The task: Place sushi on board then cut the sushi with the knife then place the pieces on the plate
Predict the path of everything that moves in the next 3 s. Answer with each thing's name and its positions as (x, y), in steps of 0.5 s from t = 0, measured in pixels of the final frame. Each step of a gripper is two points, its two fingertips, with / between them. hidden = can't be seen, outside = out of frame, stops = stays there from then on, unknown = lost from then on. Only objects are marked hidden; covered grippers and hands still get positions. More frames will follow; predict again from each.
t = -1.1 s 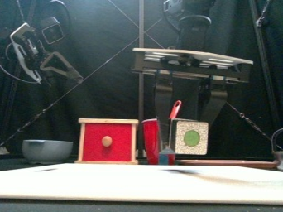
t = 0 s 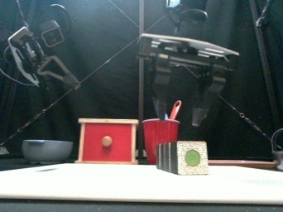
robot's left gripper: (70, 88)/(70, 88) (67, 91)/(67, 91) (66, 93)/(66, 93) (64, 96)/(64, 96) (65, 98)/(65, 98) (62, 102)/(62, 102) (61, 102)/(61, 102)
robot's right gripper: (152, 120)/(189, 125) (158, 74)/(181, 84) (160, 64)/(174, 73) (165, 78)/(173, 88) (165, 97)/(172, 108) (164, 103)/(171, 115) (164, 108)/(171, 119)

